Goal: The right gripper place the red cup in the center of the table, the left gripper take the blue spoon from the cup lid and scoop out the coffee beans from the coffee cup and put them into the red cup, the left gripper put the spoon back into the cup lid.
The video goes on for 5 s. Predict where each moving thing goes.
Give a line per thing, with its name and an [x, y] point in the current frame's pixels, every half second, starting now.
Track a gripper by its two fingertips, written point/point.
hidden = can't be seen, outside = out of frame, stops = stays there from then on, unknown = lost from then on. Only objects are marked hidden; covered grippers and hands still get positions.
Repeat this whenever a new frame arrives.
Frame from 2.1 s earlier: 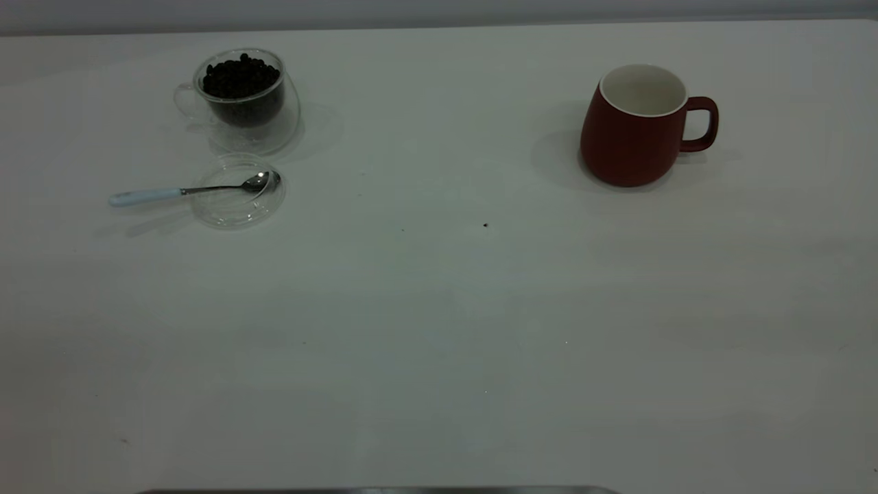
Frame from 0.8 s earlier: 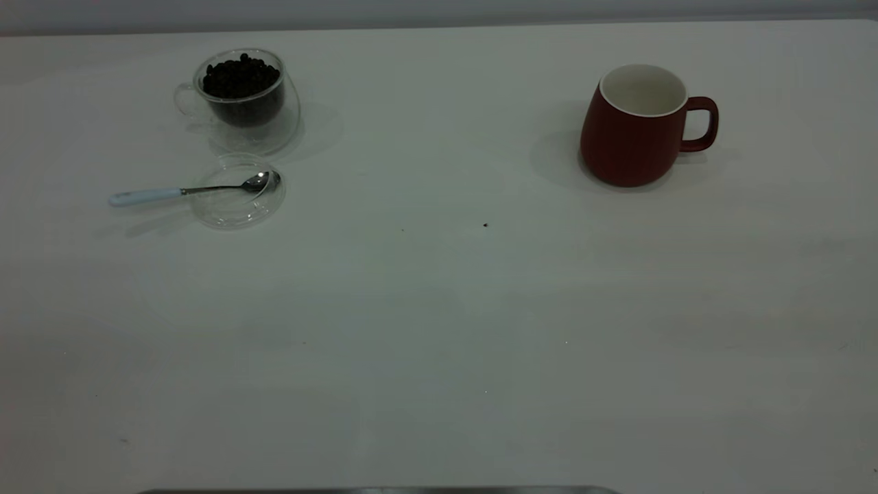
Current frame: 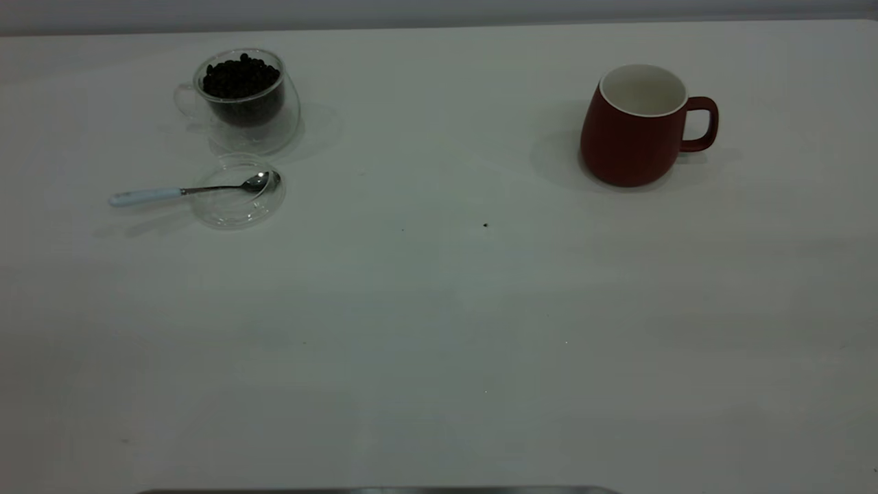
red cup: [641, 125] [641, 125] [641, 125] [641, 125] [641, 125] [615, 131] [563, 144] [478, 166] [468, 167] stops
robot's right gripper: outside outside outside [861, 123]/outside [807, 135]/[819, 86] [712, 130]/[714, 80] [623, 152]/[616, 100] [520, 180]/[522, 126] [520, 124]/[530, 82] outside outside

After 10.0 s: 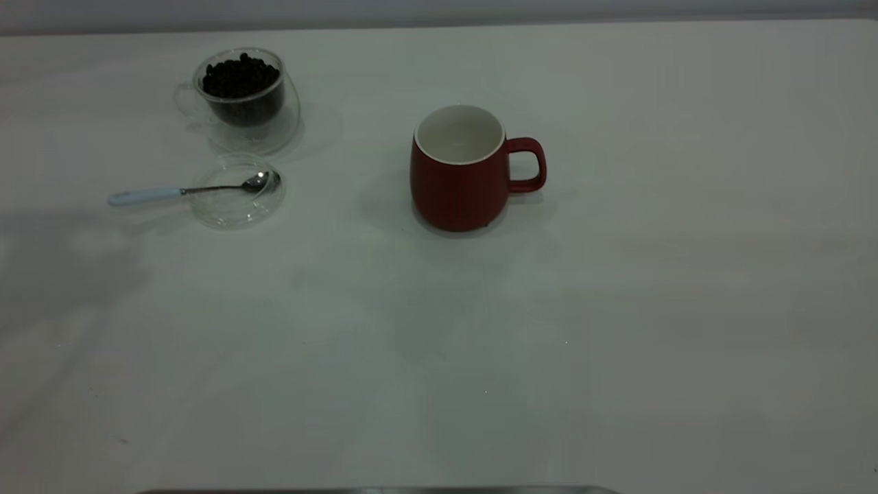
blue-handled spoon: [195, 189] [195, 189] [195, 189] [195, 189] [195, 189] [195, 188] [198, 183] [192, 153] [175, 98] [155, 53] [154, 39]
clear glass cup lid: [237, 191] [237, 191] [237, 191] [237, 191] [237, 191] [238, 191] [244, 189] [253, 186] stops
robot's left gripper: outside outside [12, 134]/[35, 92] [67, 207]/[88, 171] [116, 223]/[130, 186] [140, 209]/[144, 171] [142, 192]/[144, 173] [144, 183]/[144, 173] [138, 193]/[138, 183] [56, 3]/outside [98, 31]/[102, 25]

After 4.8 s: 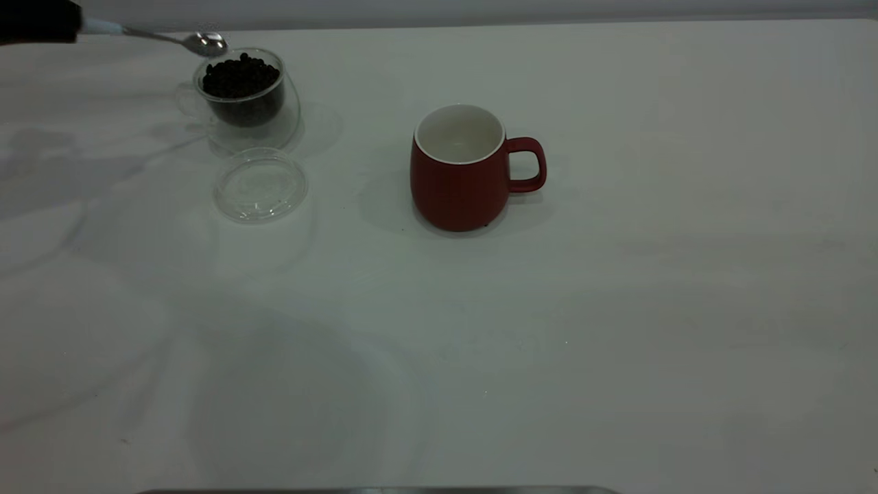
blue-handled spoon: [143, 34] [170, 47] [171, 57] [172, 67] [173, 77] [162, 73] [151, 68] [153, 61] [159, 53] [164, 45] [216, 47]
robot's left gripper: [75, 27]/[78, 19] [114, 39]/[119, 34] [140, 76]/[145, 69] [139, 78]/[143, 68] [124, 75]/[127, 65] [93, 71]/[95, 59] [80, 69]/[82, 58] [76, 47]/[75, 35] [76, 46]/[76, 34] [81, 46]/[81, 34] [150, 51]/[150, 39]

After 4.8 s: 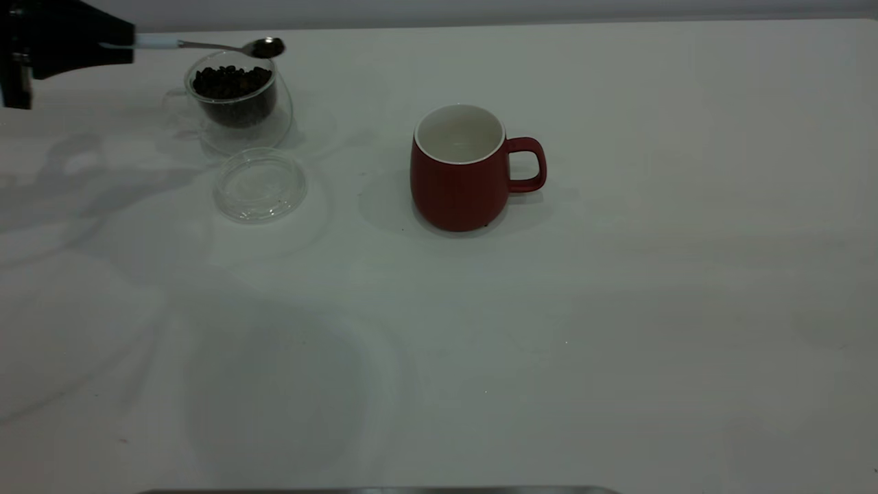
blue-handled spoon: [195, 45] [261, 49] [314, 55] [350, 76] [384, 91] [380, 103] [381, 89] [340, 57] [258, 86] [178, 137] [171, 160]
robot's left gripper: [128, 50]/[128, 38] [196, 51]/[197, 39] [250, 55]/[252, 43] [284, 67]/[286, 56] [315, 85]/[318, 75] [316, 98]/[319, 91] [317, 89]/[320, 86] [293, 56]/[295, 47] [171, 64]/[172, 52] [114, 148]/[116, 138] [111, 162]/[115, 153]

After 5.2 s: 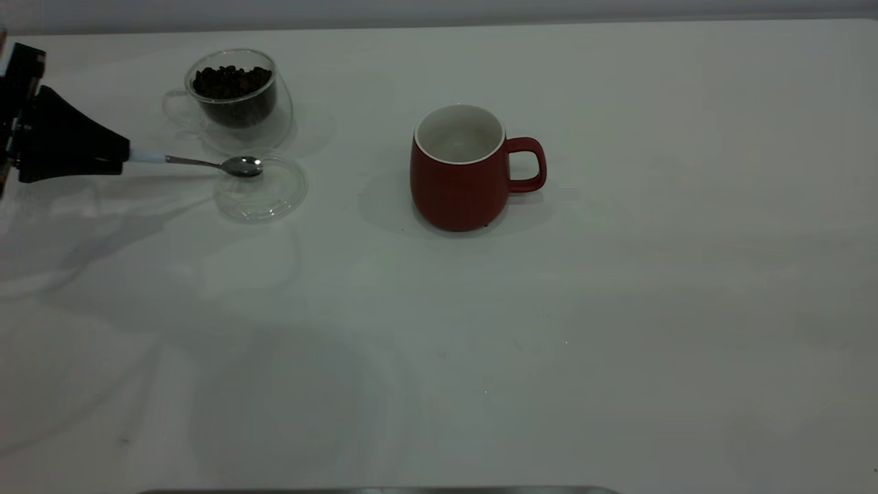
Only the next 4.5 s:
blue-handled spoon: [178, 161] [205, 163] [223, 168] [234, 174] [243, 180] stops
clear glass cup lid: [259, 185] [261, 184] [267, 182] [275, 179] [283, 177] stops
robot's left gripper: [120, 162]/[124, 154] [165, 167]/[170, 159] [176, 170]/[181, 162] [178, 195]/[192, 174] [158, 191]/[188, 158] [1, 9]/outside outside outside outside outside

